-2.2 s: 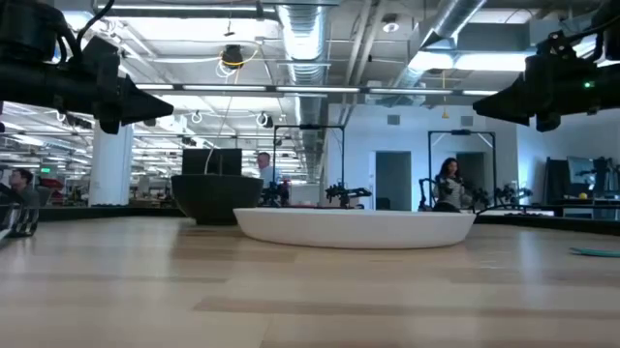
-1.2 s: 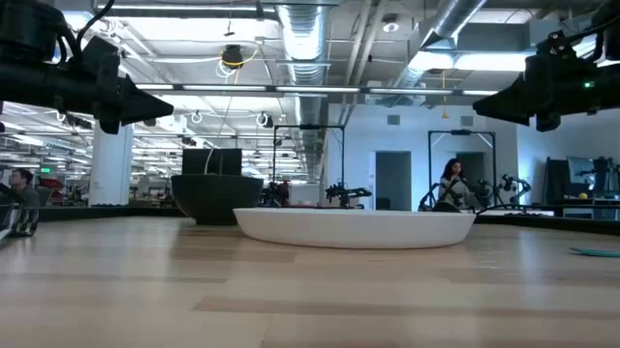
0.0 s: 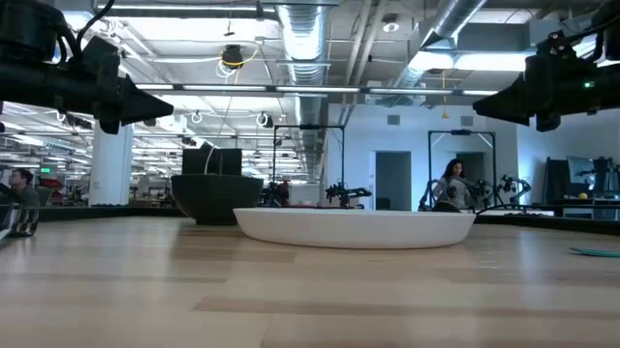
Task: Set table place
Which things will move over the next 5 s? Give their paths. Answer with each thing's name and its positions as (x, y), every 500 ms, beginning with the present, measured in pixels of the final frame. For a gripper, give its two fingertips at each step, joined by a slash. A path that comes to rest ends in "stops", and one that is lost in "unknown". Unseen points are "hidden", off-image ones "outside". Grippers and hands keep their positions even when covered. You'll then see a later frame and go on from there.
robot's left gripper: (173, 114)/(174, 113) (173, 114)/(174, 113) (173, 114)/(174, 113) (173, 114)/(174, 113) (173, 115)/(174, 113) (173, 115)/(174, 113) (173, 114)/(174, 113) (173, 116)/(175, 111) (176, 92)/(179, 82) (209, 134)/(219, 131) (225, 176)/(232, 177)

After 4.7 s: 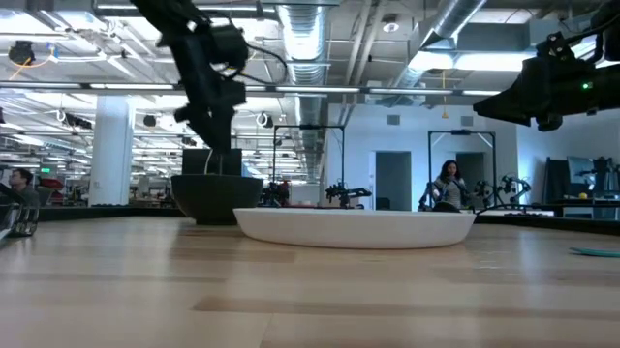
dark bowl: (217, 199) (217, 199) (217, 199) (221, 199) (261, 141) (304, 79) (330, 136) (343, 159) (346, 172) (346, 187) (348, 194)
robot's left gripper: (219, 152)/(228, 152) (223, 181)/(229, 182) (209, 193)/(214, 194) (211, 194)/(212, 194) (227, 177)/(227, 177) (305, 99)/(305, 99) (331, 147)/(331, 147) (336, 173)/(336, 173) (342, 175)/(342, 175) (335, 193)/(335, 193) (335, 193)/(336, 193)
robot's right gripper: (475, 108)/(479, 112) (475, 109)/(479, 112) (475, 109)/(479, 112) (475, 109)/(479, 113) (475, 109)/(479, 113) (475, 109)/(479, 113) (474, 110)/(479, 114) (471, 122)/(476, 125) stops

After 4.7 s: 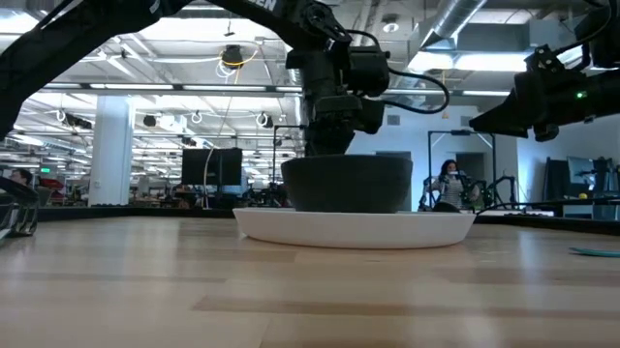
robot's left gripper: (334, 193)/(334, 193) (340, 191)/(341, 190) (337, 186)/(338, 185) (320, 142)/(322, 139) (329, 54)/(332, 52) (288, 7)/(291, 6) (242, 49)/(245, 47) (222, 108)/(226, 107) (209, 127)/(209, 125) (162, 143)/(160, 134) (131, 179)/(135, 173)

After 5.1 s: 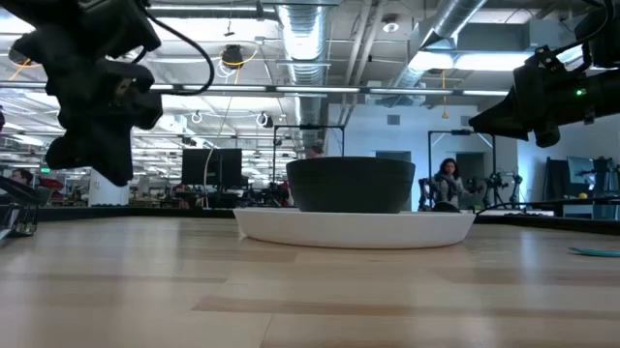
robot's left gripper: (122, 186)/(126, 182) (88, 182)/(88, 182) (92, 187)/(93, 186) (82, 192)/(87, 187) (67, 192)/(74, 183) (53, 191)/(62, 180) (36, 194)/(43, 188) (28, 193)/(34, 188) (25, 199)/(30, 195) (19, 207)/(24, 202) (14, 224)/(17, 220)

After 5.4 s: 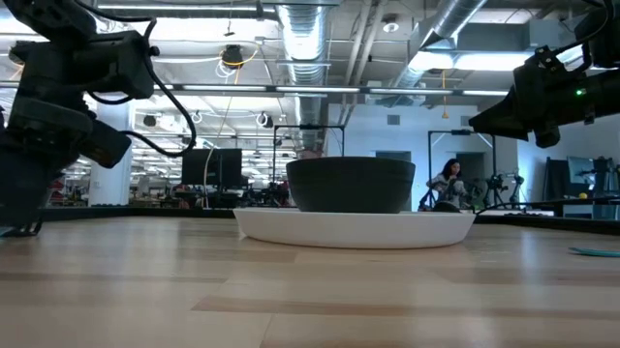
fork with teal handle: (6, 231) (9, 229) (67, 210) (139, 186) (210, 161) (322, 114) (419, 80) (454, 103) (466, 114) (476, 112) (476, 112)
robot's left gripper: (12, 228)/(15, 225) (15, 227)/(19, 225) (28, 227)/(31, 225) (73, 217)/(74, 217) (186, 137)/(186, 136) (284, 74)/(284, 74) (372, 77)/(372, 77) (405, 96)/(405, 96) (415, 98)/(415, 98) (418, 97)/(418, 97) (419, 94)/(419, 94)
robot's right gripper: (471, 124)/(475, 129) (471, 124)/(475, 129) (471, 124)/(475, 129) (471, 124)/(475, 129) (471, 124)/(475, 129) (469, 92)/(467, 103) (472, 102)/(470, 118) (483, 108)/(479, 127) (504, 106)/(498, 130) (512, 113)/(505, 137) (506, 127)/(505, 129)

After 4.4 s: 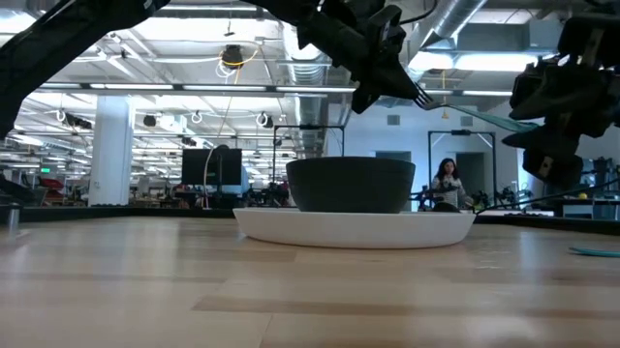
fork with teal handle: (476, 112) (476, 112) (476, 108) (475, 114) (479, 146) (486, 182) (487, 205) (484, 213) (481, 219) (475, 228) (472, 234)
robot's left gripper: (418, 97)/(418, 97) (419, 95)/(419, 95) (423, 85)/(424, 83) (407, 100)/(412, 83) (329, 108)/(332, 105) (316, 112)/(316, 109) (313, 113)/(311, 110) (306, 114)/(304, 111) (297, 116)/(294, 112) stops
robot's right gripper: (513, 118)/(506, 142) (507, 127)/(506, 129) (508, 128)/(507, 130) (500, 128)/(499, 130) (511, 134)/(513, 137) (508, 171)/(510, 173) (510, 199)/(512, 201) (500, 215)/(502, 217) (499, 225)/(505, 231) (501, 227)/(509, 233) (496, 220)/(520, 241)

